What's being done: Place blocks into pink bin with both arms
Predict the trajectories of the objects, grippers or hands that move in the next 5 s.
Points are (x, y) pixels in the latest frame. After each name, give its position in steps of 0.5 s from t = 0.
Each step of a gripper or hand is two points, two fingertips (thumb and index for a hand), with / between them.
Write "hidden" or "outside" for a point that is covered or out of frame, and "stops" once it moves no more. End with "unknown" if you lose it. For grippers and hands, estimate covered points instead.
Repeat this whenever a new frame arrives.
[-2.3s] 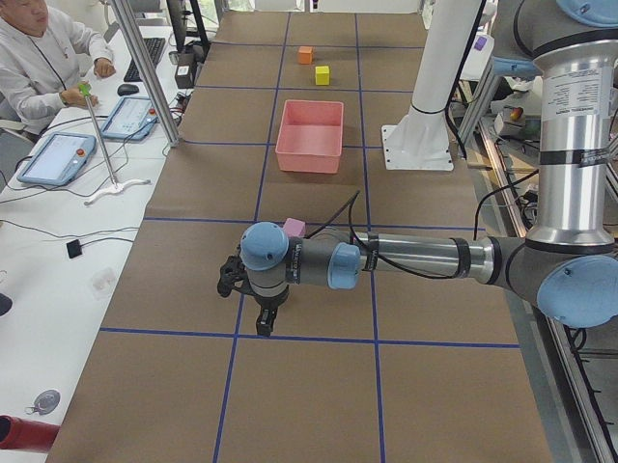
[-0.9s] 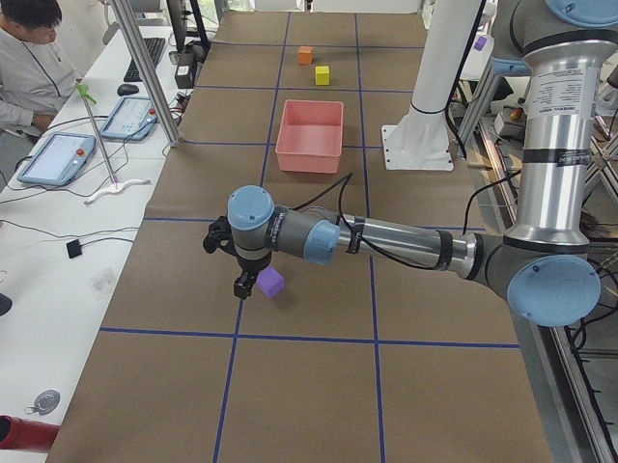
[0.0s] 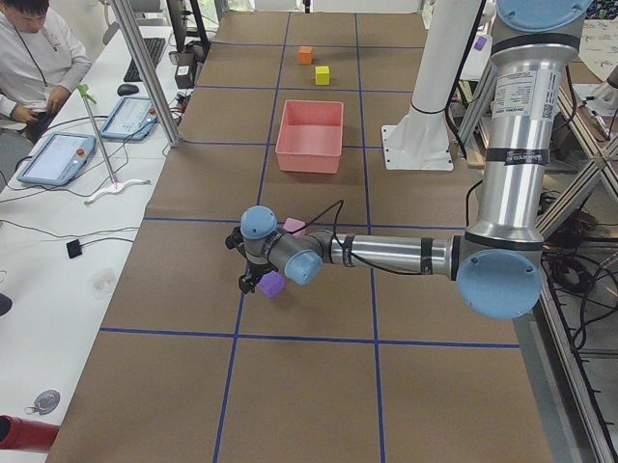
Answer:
purple block: (270, 283) (271, 279) (271, 276) (270, 256) (267, 201) (285, 179) (304, 156) (317, 141) hidden hidden (323, 142)
human hand on the left: (37, 113)/(38, 120) (37, 111)/(37, 118) (38, 109)/(37, 117) (39, 108)/(37, 116) outside outside outside (67, 75)/(73, 81) (67, 74)/(73, 80) (65, 75)/(71, 81) (57, 71)/(62, 75)
human hand on the right: (51, 100)/(49, 112) (51, 96)/(49, 106) (51, 91)/(49, 100) (53, 88)/(51, 96) (59, 90)/(58, 98) (62, 83)/(62, 92) (66, 77)/(67, 85) (69, 72)/(70, 80) stops
robot's left gripper: (252, 290)/(274, 271) (257, 288)/(278, 270) (257, 288)/(277, 271) (259, 261)/(270, 250) (258, 204)/(266, 192) (283, 153)/(287, 142) (307, 131)/(310, 121) (306, 131)/(312, 112) (278, 169)/(289, 148) (254, 229)/(272, 208) (251, 240)/(271, 219)
robot's right gripper: (306, 11)/(304, 2) (307, 11)/(304, 2) (307, 11)/(304, 2) (307, 11)/(304, 2) (307, 11)/(304, 3) (307, 14)/(304, 6) (305, 21)/(303, 14) (303, 36)/(302, 28) (299, 43)/(300, 34) (297, 50)/(298, 41) (302, 54)/(303, 44)

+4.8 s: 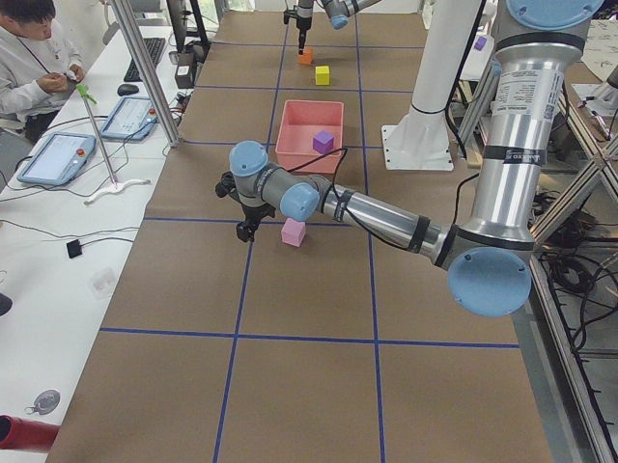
orange block: (305, 55) (300, 56) (296, 56) (292, 63) (292, 84) (302, 108) (308, 123) stops
human hand on the left: (64, 76)/(70, 82) (45, 61)/(50, 63) (27, 47)/(31, 43) (15, 37)/(18, 30) (24, 42)/(27, 37) (57, 60)/(62, 61) (78, 70)/(84, 75) (81, 70)/(88, 74) (83, 70)/(91, 74) (65, 86)/(71, 91) (38, 109)/(41, 116)
human hand on the right: (71, 70)/(74, 78) (71, 71)/(74, 79) (71, 72)/(74, 80) (71, 72)/(74, 79) (71, 69)/(75, 77) (72, 66)/(76, 74) (74, 64)/(78, 71) (77, 64)/(82, 71) (81, 64)/(85, 71) (84, 65)/(90, 72) (86, 67)/(95, 74)
robot's left gripper: (251, 239)/(271, 218) (251, 241)/(271, 220) (252, 242)/(271, 220) (252, 243)/(271, 221) (251, 248)/(270, 226) (251, 252)/(269, 230) (256, 252)/(272, 230) (272, 251)/(284, 227) (288, 242)/(295, 220) (295, 242)/(301, 221) (295, 241)/(302, 223)
robot's right gripper: (300, 52)/(301, 43) (303, 56)/(304, 47) (299, 56)/(300, 51) (288, 61)/(291, 56) (288, 83)/(293, 78) (300, 103)/(305, 97) (302, 108)/(310, 97) (293, 92)/(299, 80) (283, 69)/(286, 58) (282, 57)/(283, 46) (283, 53)/(283, 41)

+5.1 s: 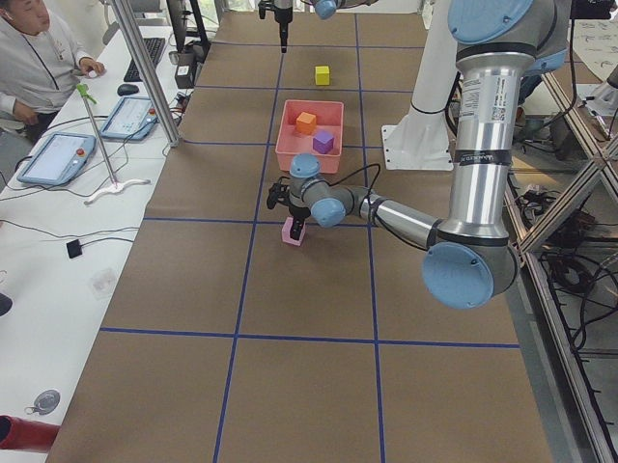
pink block: (294, 231) (294, 190) (296, 151) (304, 125) (293, 150) stops
yellow block: (322, 75) (322, 75) (322, 75) hidden hidden hidden hidden (322, 75) (322, 75) (313, 66) (311, 67)
human hand on the left: (34, 113)/(36, 121) (26, 108)/(27, 118) (18, 104)/(19, 116) outside (32, 76)/(41, 84) (46, 77)/(57, 83) (50, 76)/(61, 83) (54, 75)/(65, 82) (53, 73)/(65, 81) stops
human hand on the right: (87, 68)/(96, 74) (83, 65)/(93, 71) (77, 63)/(88, 69) (55, 67)/(63, 75) (44, 68)/(41, 79) (53, 70)/(53, 78) (55, 70)/(58, 78) (57, 70)/(63, 78) stops
robot's left gripper: (295, 240)/(301, 222) (298, 215)/(302, 204) (299, 154)/(302, 144) (309, 126)/(311, 116) (303, 123)/(308, 106) (277, 157)/(289, 140) (266, 185)/(281, 167) (267, 189)/(282, 171) stops
robot's right gripper: (283, 51)/(283, 40) (286, 44)/(285, 33) (292, 45)/(290, 35) (292, 46)/(291, 36) (296, 48)/(294, 38) (309, 55)/(307, 46) (317, 66)/(314, 56) (321, 73)/(319, 62) (322, 79)/(319, 69) (316, 71)/(315, 65) (304, 63)/(305, 56)

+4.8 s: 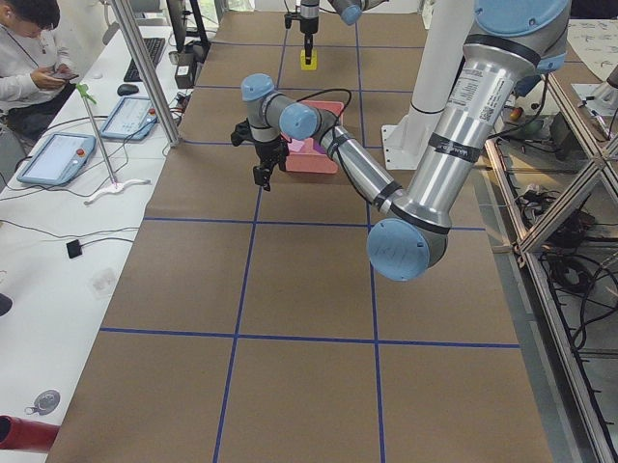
yellow block: (308, 60) (316, 80) (323, 100) (330, 120) stops
robot's left gripper: (268, 190)/(282, 172) (268, 192)/(282, 173) (268, 193)/(282, 174) (268, 193)/(282, 175) (267, 198)/(280, 179) (251, 220)/(266, 199) (237, 276)/(256, 250) (256, 328)/(272, 296) (271, 336)/(282, 303) (269, 332)/(279, 298) (268, 328)/(279, 294)
robot's right gripper: (307, 63)/(307, 57) (307, 73)/(309, 67) (320, 92)/(322, 85) (322, 95)/(325, 84) (303, 73)/(305, 61) (291, 38)/(289, 26) (294, 8)/outside outside (306, 0)/outside stops

